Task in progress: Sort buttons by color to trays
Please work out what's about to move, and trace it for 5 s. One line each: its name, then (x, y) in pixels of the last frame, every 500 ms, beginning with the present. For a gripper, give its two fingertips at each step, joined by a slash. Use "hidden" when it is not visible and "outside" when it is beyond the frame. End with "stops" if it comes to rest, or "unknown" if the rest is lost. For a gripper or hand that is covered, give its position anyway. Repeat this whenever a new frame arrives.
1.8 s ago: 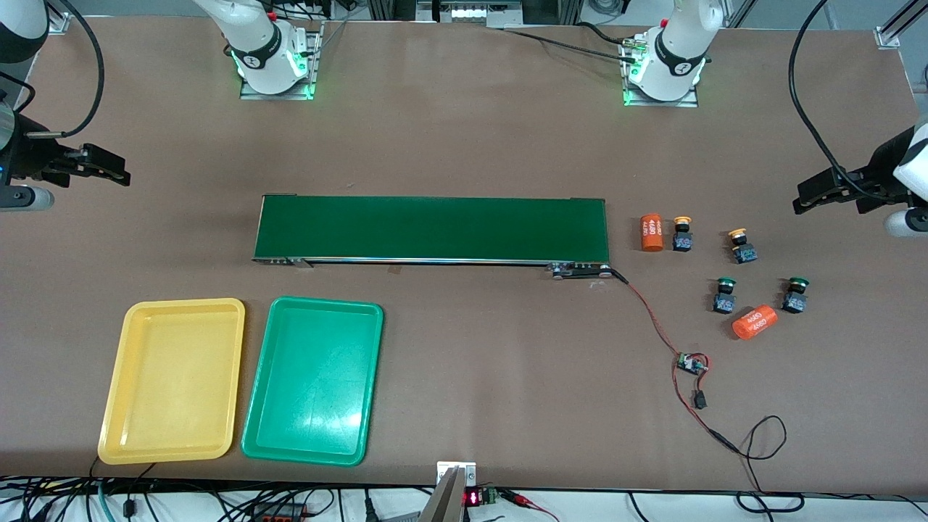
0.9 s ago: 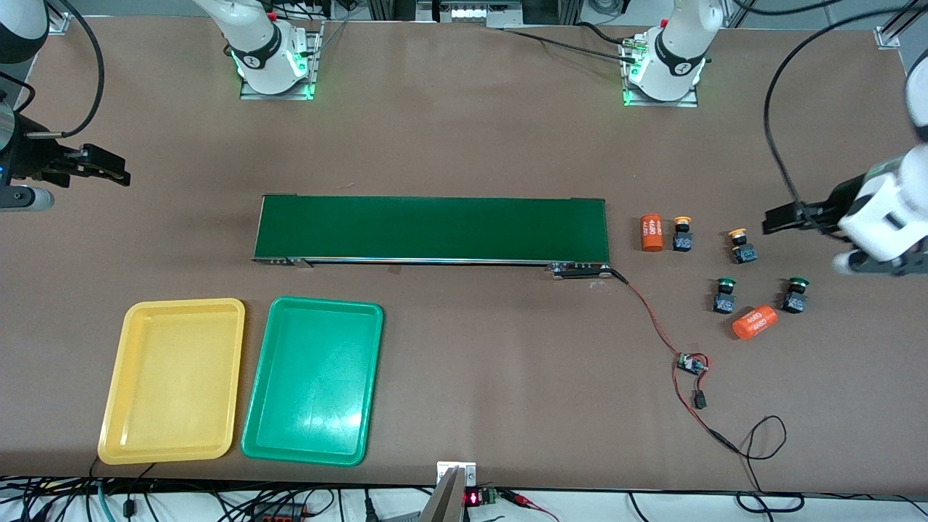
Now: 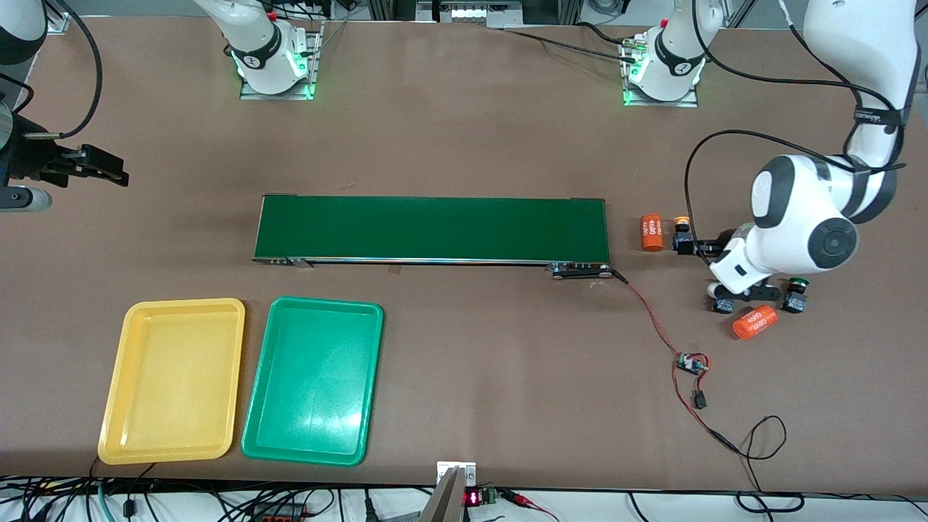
yellow-capped push button: (682, 233) (682, 233) (682, 233) (682, 237) (674, 237) hidden hidden hidden (552, 228) (545, 228) (536, 228)
robot's left gripper: (682, 250)/(721, 252) (671, 234)/(707, 235) (669, 233)/(703, 233) (674, 236)/(689, 237) (672, 235)/(689, 238) (588, 218)/(604, 223) (561, 226)/(580, 233) (595, 241)/(634, 251) (647, 229)/(683, 239) (640, 223)/(675, 232) (633, 225)/(664, 233)
robot's right gripper: (69, 182)/(124, 182) (74, 188)/(128, 187) (106, 230)/(155, 229) (106, 234)/(155, 234) (97, 236)/(147, 236) (95, 235)/(145, 235) (82, 226)/(134, 225) (66, 217)/(117, 217) (72, 213)/(122, 211) (119, 221)/(170, 216) (201, 241)/(250, 237)

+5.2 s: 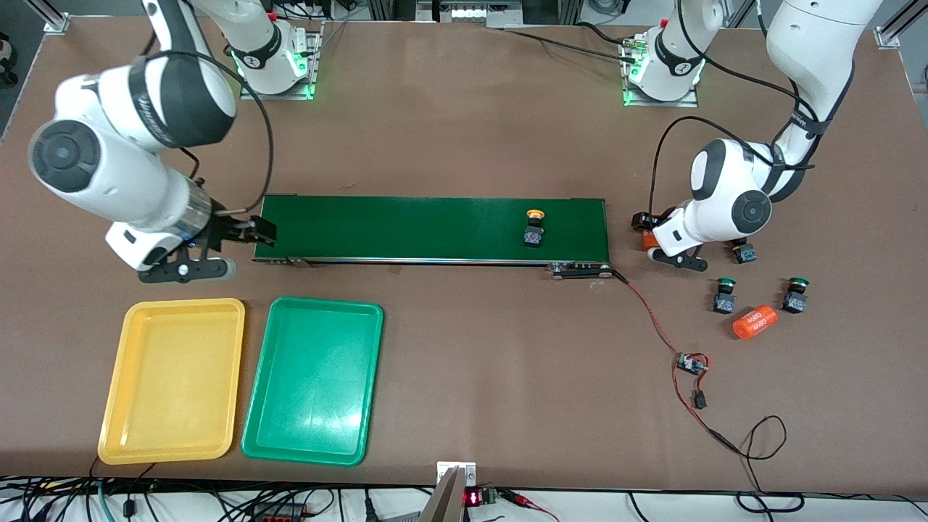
yellow-capped push button: (534, 228) (526, 228) (517, 228) (509, 228) (502, 228) (493, 228) (484, 228) (475, 228) (467, 228) (459, 228) (450, 228)
orange cylinder: (652, 232) (654, 235) (631, 234) (588, 222) (574, 225) (567, 228) (559, 229) (551, 229) (542, 229) (534, 229) (525, 229)
robot's left gripper: (634, 226)/(661, 232) (656, 225)/(674, 233) (619, 215)/(633, 231) (595, 208)/(601, 228) (581, 216)/(582, 236) (589, 216)/(595, 254) (689, 236)/(713, 271) (699, 247)/(736, 268) (714, 285)/(752, 300) (703, 289)/(739, 300) (698, 288)/(732, 299)
robot's right gripper: (220, 247)/(269, 244) (280, 257)/(325, 255) (329, 244)/(372, 242) (305, 252)/(350, 249) (271, 225)/(315, 223) (305, 207)/(347, 208) (319, 209)/(360, 210) (319, 211)/(361, 212) (333, 207)/(373, 209) (360, 205)/(400, 205) (394, 207)/(434, 210)

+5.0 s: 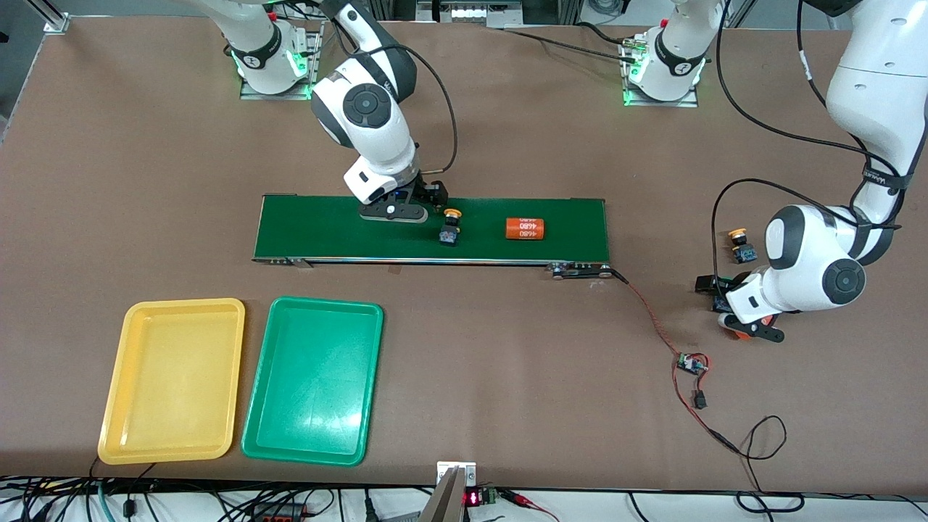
yellow-capped push button: (450, 228) (441, 228) (433, 228) (426, 228) hidden hidden hidden hidden hidden hidden hidden
orange cylinder: (525, 229) (517, 228) (508, 226) (500, 225) (492, 225) (484, 225) (476, 225) (468, 225) (460, 225) (452, 225) (443, 225)
green-capped push button: (724, 296) (719, 296) (685, 282) (616, 245) hidden hidden (570, 218) (562, 218) (554, 218) (546, 218) (538, 218)
robot's left gripper: (698, 288)/(732, 299) (708, 292)/(723, 298) (683, 278)/(698, 286) (596, 229)/(612, 236) (573, 214)/(588, 219) (567, 216)/(593, 225) (633, 227)/(672, 232) (705, 234)/(741, 228) (737, 238)/(770, 230) (725, 246)/(758, 241) (732, 247)/(747, 245)
robot's right gripper: (395, 207)/(434, 210) (395, 213)/(435, 214) (395, 214)/(434, 216) (399, 218)/(438, 220) (396, 229)/(433, 230) (401, 238)/(419, 239) (350, 259)/(370, 260) (251, 288)/(273, 288) (183, 305)/(206, 304) (156, 329)/(178, 328) (158, 345)/(178, 343)

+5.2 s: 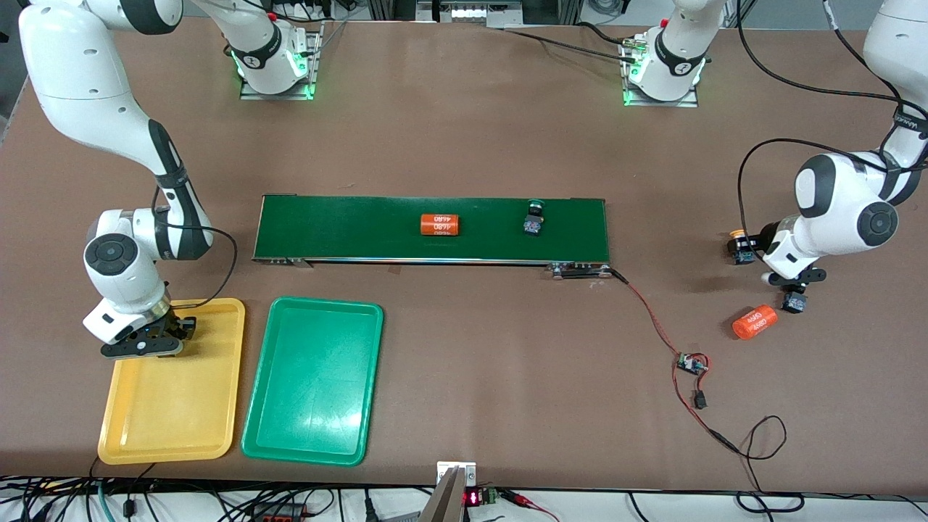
orange cylinder: (439, 225) (431, 225) (422, 225) (414, 225) (406, 224) (398, 223) (390, 223) (382, 223) (374, 223) (366, 223) (358, 223)
green-capped push button: (534, 218) (525, 218) (518, 218) (510, 218) (501, 218) (493, 218) (484, 218) (477, 218) (469, 218) (461, 218) (453, 218)
yellow-capped push button: (741, 246) (689, 252) (620, 238) hidden hidden (566, 226) (559, 226) (552, 226) (544, 226) (535, 225) (527, 225)
orange cylinder: (754, 322) (754, 322) (754, 322) (754, 322) (754, 322) (754, 322) (754, 322) (754, 322) (754, 322) (754, 323) (735, 314)
robot's left gripper: (729, 248)/(745, 246) (681, 253)/(699, 256) (610, 242)/(627, 248) (581, 230)/(597, 236) (567, 220)/(584, 226) (565, 224)/(603, 235) (669, 271)/(705, 292) (717, 305)/(744, 338) (744, 311)/(767, 346) (736, 306)/(756, 339) (737, 316)/(748, 334)
robot's right gripper: (157, 347)/(178, 345) (143, 348)/(181, 345) (137, 328)/(177, 327) (164, 285)/(209, 287) (191, 251)/(235, 253) (252, 232)/(295, 237) (319, 207)/(358, 218) (348, 193)/(390, 197) (351, 196)/(393, 197) (365, 200)/(405, 200) (384, 204)/(423, 204)

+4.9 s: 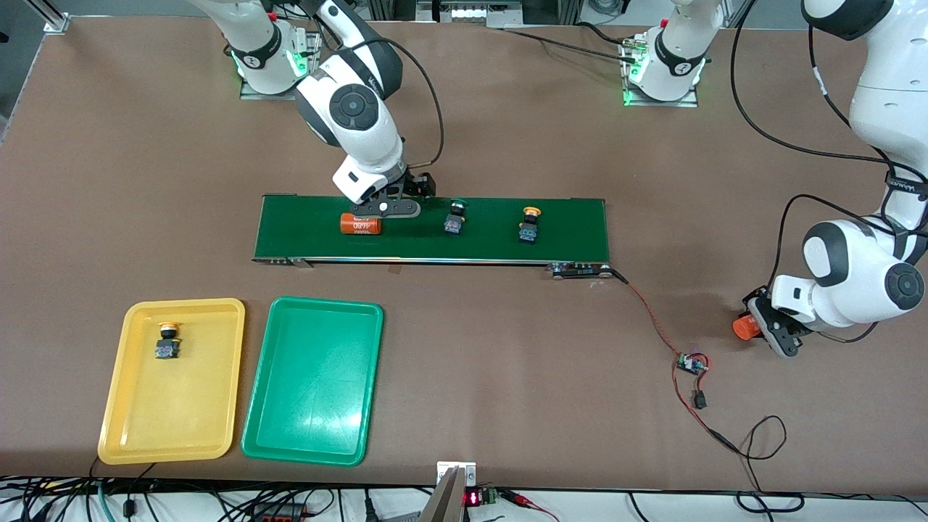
orange cylinder: (360, 223) (352, 223) (344, 223) (337, 223) (329, 223) (322, 223) (314, 223) (306, 223) (298, 223) (293, 223) hidden
green-capped push button: (455, 218) (448, 218) (439, 217) (431, 216) hidden hidden hidden hidden (294, 300) hidden hidden
yellow-capped push button: (529, 225) (522, 225) (513, 225) (505, 225) (498, 225) (491, 225) (483, 225) (474, 225) (466, 225) (457, 225) (450, 225)
orange cylinder: (754, 323) (682, 289) (630, 260) (589, 234) (569, 223) (564, 222) (555, 222) (547, 222) (539, 222) (531, 222) (523, 222)
robot's left gripper: (741, 317)/(752, 335) (688, 291)/(694, 311) (602, 234)/(599, 255) (580, 221)/(576, 240) (572, 211)/(567, 239) (640, 244)/(640, 284) (753, 265)/(772, 304) (775, 283)/(809, 311) (785, 292)/(821, 316) (778, 289)/(813, 309) (779, 289)/(796, 300)
robot's right gripper: (382, 201)/(422, 201) (389, 209)/(428, 212) (397, 207)/(434, 217) (396, 211)/(435, 216) (396, 212)/(434, 216) (393, 217)/(427, 221) (395, 227)/(413, 229) (338, 277)/(358, 278) (281, 314)/(300, 313) (281, 344)/(299, 343) (281, 349)/(307, 347)

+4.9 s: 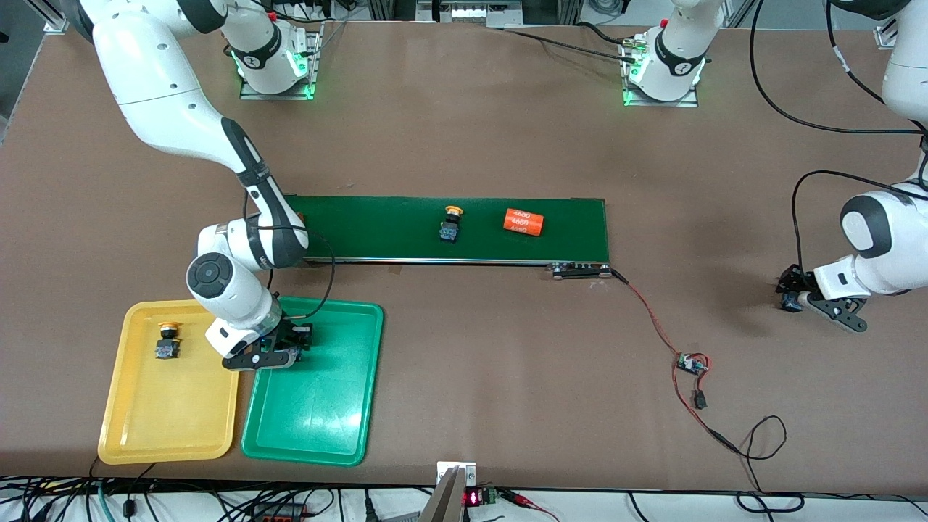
yellow-capped push button: (451, 225) (443, 225) (434, 224) (425, 223) (419, 223) (411, 223) (402, 223) (394, 223) (387, 223) (358, 233) (314, 250)
orange cylinder: (523, 222) (515, 222) (508, 222) (499, 222) (491, 222) (483, 222) (475, 222) (467, 222) (459, 222) (451, 222) (444, 221)
green-capped push button: (793, 294) (783, 286) (719, 273) (644, 256) (603, 248) (570, 228) hidden (563, 222) (559, 221) (552, 220) (544, 220)
robot's left gripper: (778, 289)/(799, 301) (772, 280)/(786, 290) (713, 267)/(728, 276) (630, 253)/(646, 259) (594, 246)/(610, 250) (568, 229)/(583, 234) (558, 224)/(574, 229) (557, 219)/(575, 226) (550, 220)/(587, 232) (584, 235)/(627, 244) (674, 274)/(720, 273)
robot's right gripper: (282, 349)/(305, 347) (271, 352)/(310, 349) (255, 336)/(296, 336) (264, 279)/(309, 283) (316, 227)/(357, 236) (357, 206)/(396, 211) (356, 208)/(395, 210) (361, 218)/(400, 220) (361, 225)/(399, 227) (365, 231)/(388, 232) (349, 243)/(366, 244)

